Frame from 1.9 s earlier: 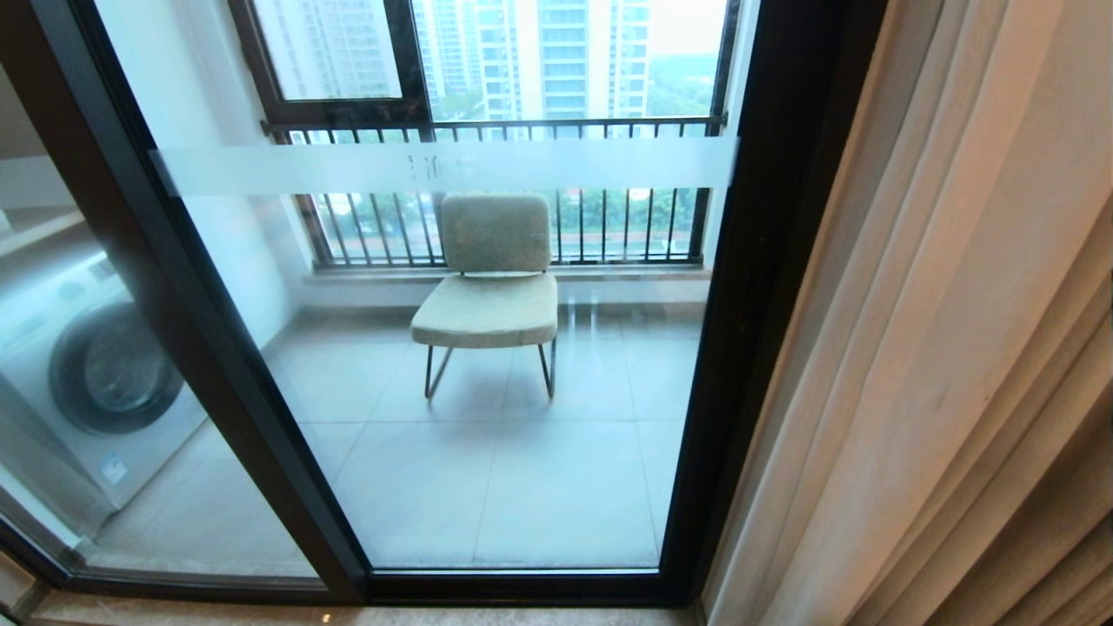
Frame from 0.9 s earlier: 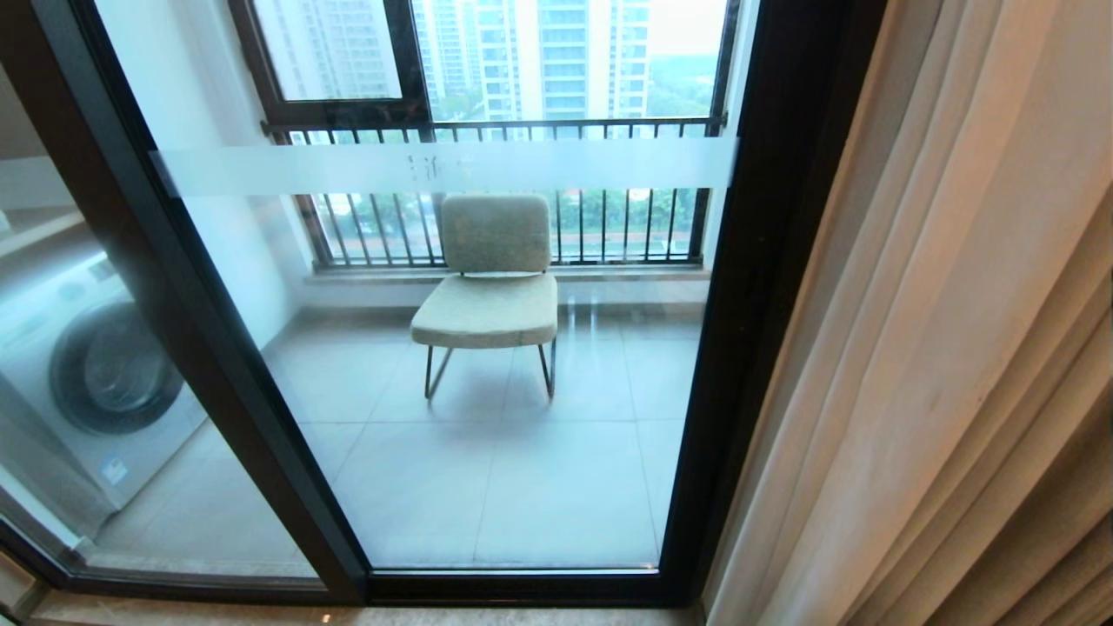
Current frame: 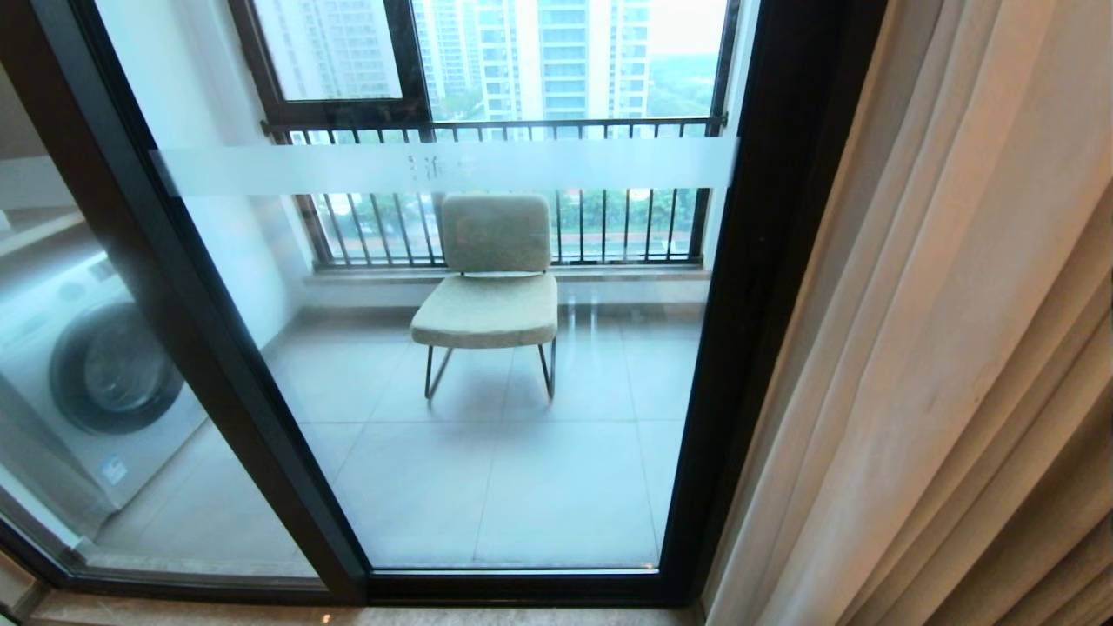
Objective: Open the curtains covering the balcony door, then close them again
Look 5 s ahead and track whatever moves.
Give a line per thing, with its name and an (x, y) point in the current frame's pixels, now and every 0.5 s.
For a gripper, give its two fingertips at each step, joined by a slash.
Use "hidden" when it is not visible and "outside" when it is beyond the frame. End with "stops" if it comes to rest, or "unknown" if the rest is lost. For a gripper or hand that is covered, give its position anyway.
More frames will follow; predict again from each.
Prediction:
robot's right gripper: outside outside outside outside outside outside outside outside (1111, 236)/outside (1027, 193)/outside (976, 154)/(1094, 157)

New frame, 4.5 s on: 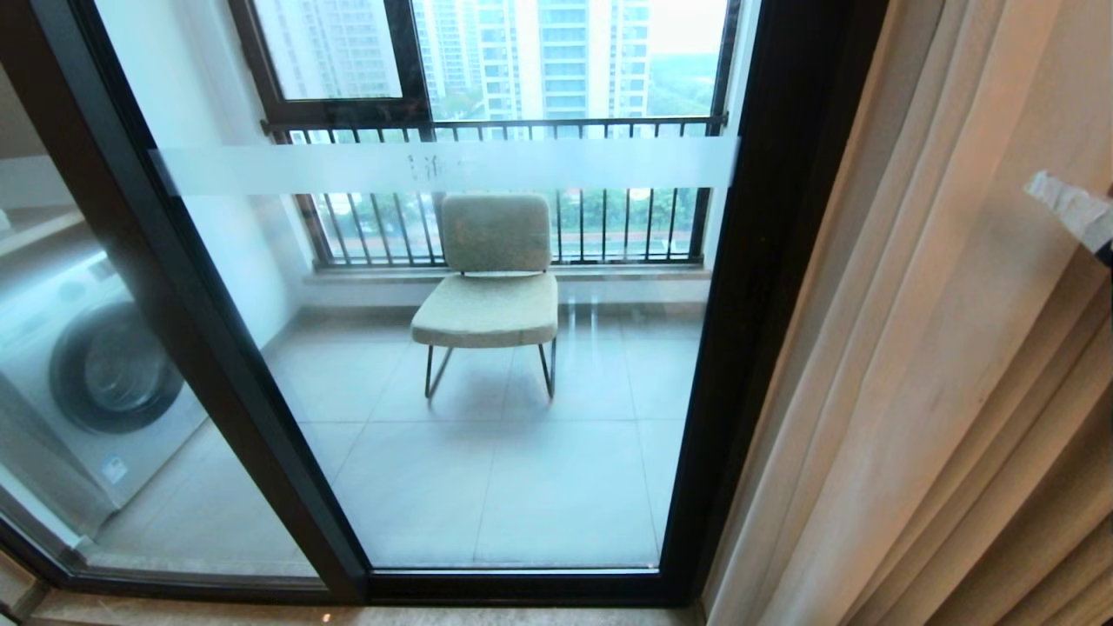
sheer white curtain: (913, 287) (913, 287) (910, 287) (906, 287) (904, 287) (904, 287) (902, 287) (903, 288) (918, 295) (947, 310) (958, 330)
robot's right gripper: (1022, 188)/outside (972, 152)/(1090, 155) (956, 138)/(1072, 144) (987, 128)/(1036, 131) (1009, 126)/(1012, 126) (1006, 124)/(1009, 125) (994, 126)/(997, 126) (994, 122)/(997, 122) (994, 116)/(997, 116) (989, 119)/(992, 119) (980, 111)/(983, 112)

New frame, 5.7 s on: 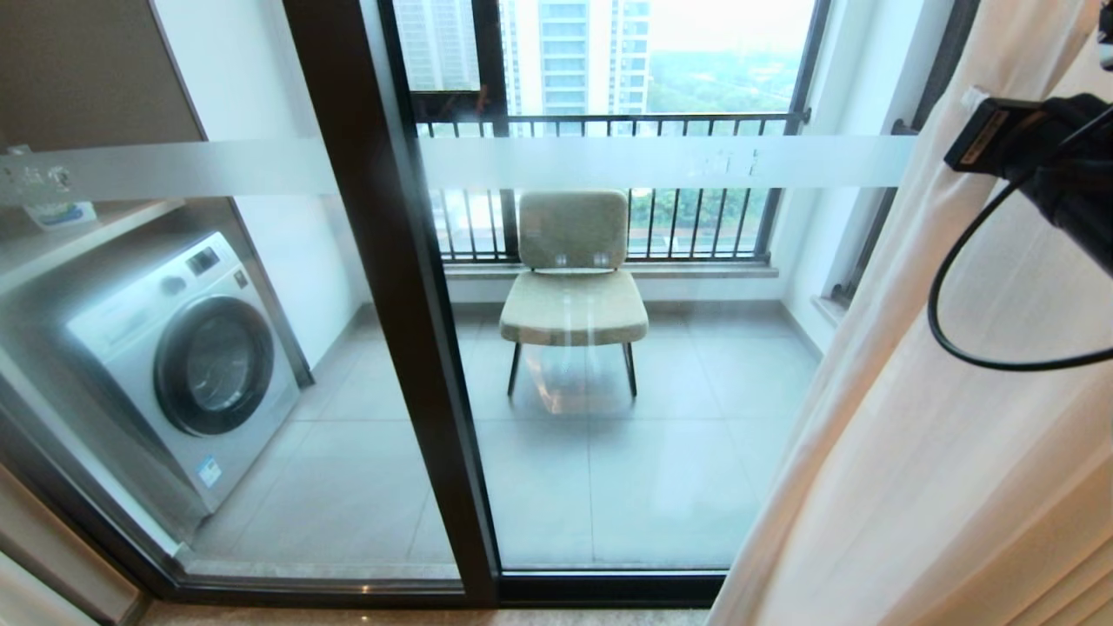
sheer white curtain: (953, 369) (950, 368) (957, 365) (963, 365) (960, 365) (959, 365) (959, 365) (957, 365) (954, 368) (947, 362) (930, 344)
robot's right gripper: (958, 105)/(960, 106) (950, 101)/(952, 101) (954, 96)/(957, 96) (959, 92)/(962, 92) (958, 93)/(961, 93) (956, 96)/(959, 97) (957, 95)/(960, 95) (963, 90)/(965, 90) (968, 84)/(971, 84) (932, 83)/(935, 83) (845, 93)/(848, 93)

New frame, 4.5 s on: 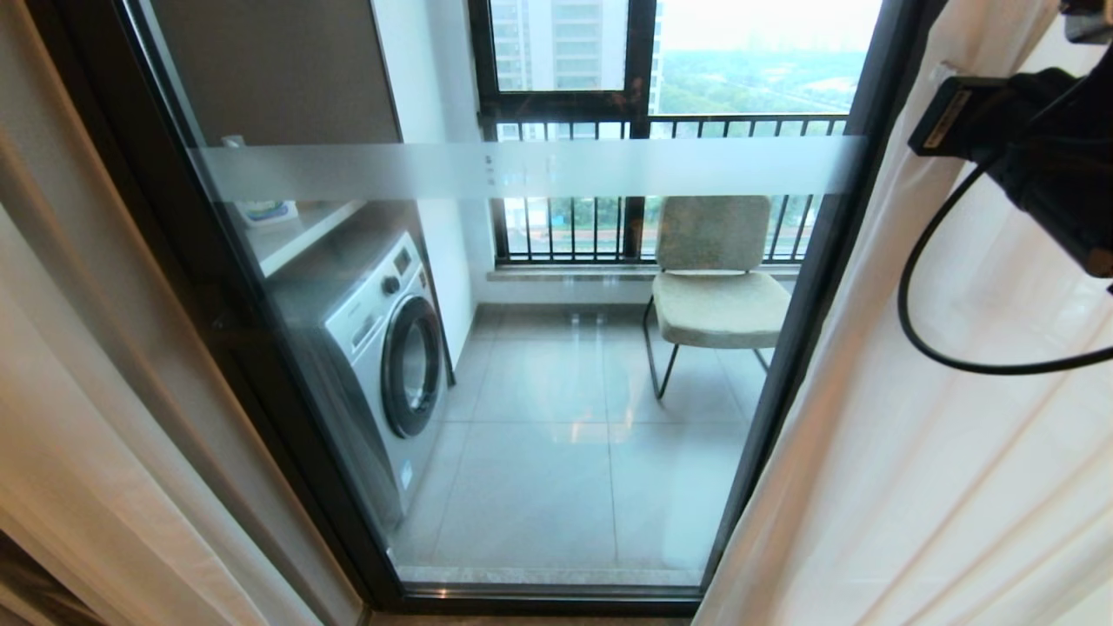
sheer white curtain: (946, 362) (928, 343) (896, 330) (900, 334) (904, 338) (913, 343) (939, 351) (940, 348) (941, 344) (943, 341) (950, 341)
robot's right gripper: (927, 84)/(930, 84) (839, 94)/(842, 94) (734, 111)/(737, 110) (676, 133)/(679, 132) (724, 113)/(727, 113) (834, 79)/(837, 79) (896, 64)/(899, 64) (876, 68)/(923, 63) (874, 85)/(971, 74) (951, 140)/(1087, 122) (1035, 139)/outside

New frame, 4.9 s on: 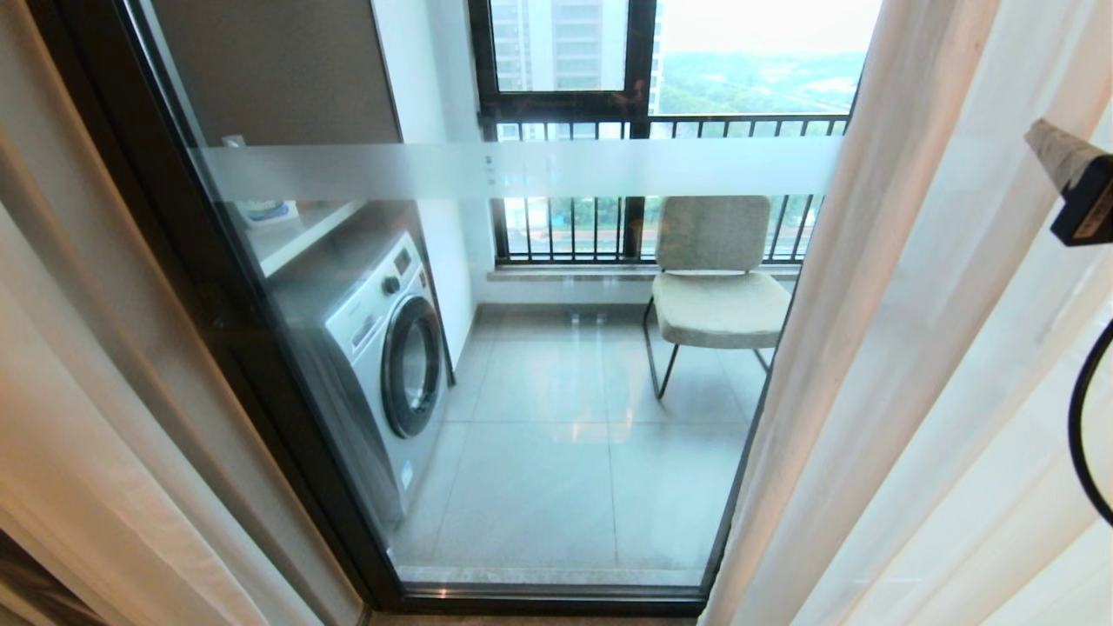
sheer white curtain: (951, 341) (941, 339) (937, 339) (934, 339) (932, 339) (934, 339) (936, 339) (936, 339) (935, 339) (949, 345) (981, 361)
robot's right gripper: (1027, 138)/outside (1086, 175)/(1089, 175) outside outside outside outside stops

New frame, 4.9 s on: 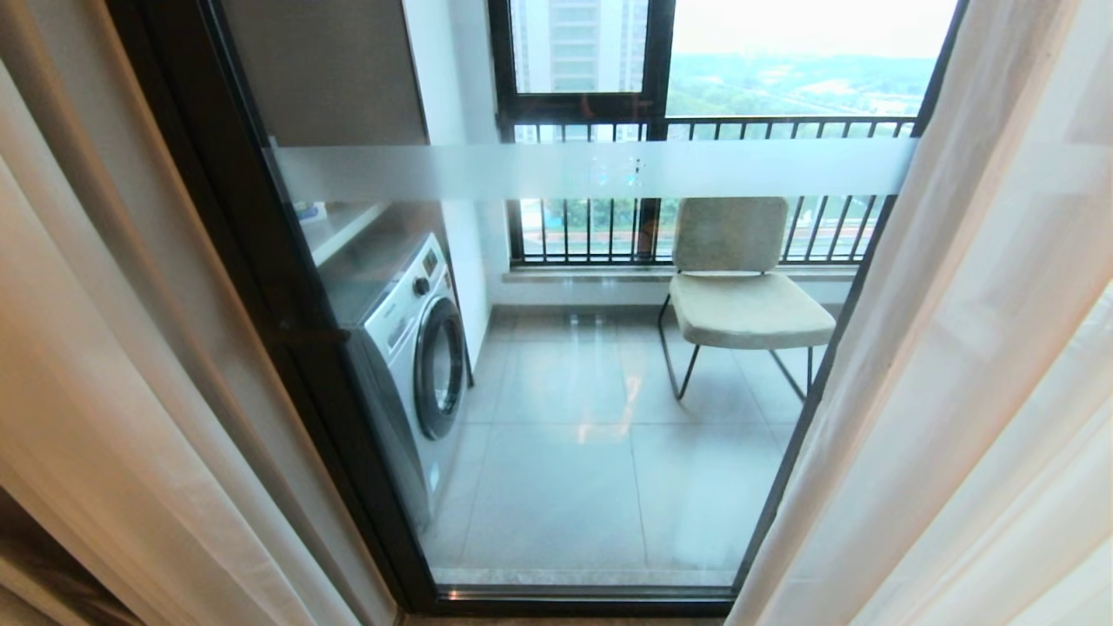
sheer white curtain: (977, 355) (1008, 405) (1028, 445) stops
robot's left gripper: outside outside outside outside outside outside outside outside outside/(53, 214) outside/(122, 132) (52, 93)/(176, 72)

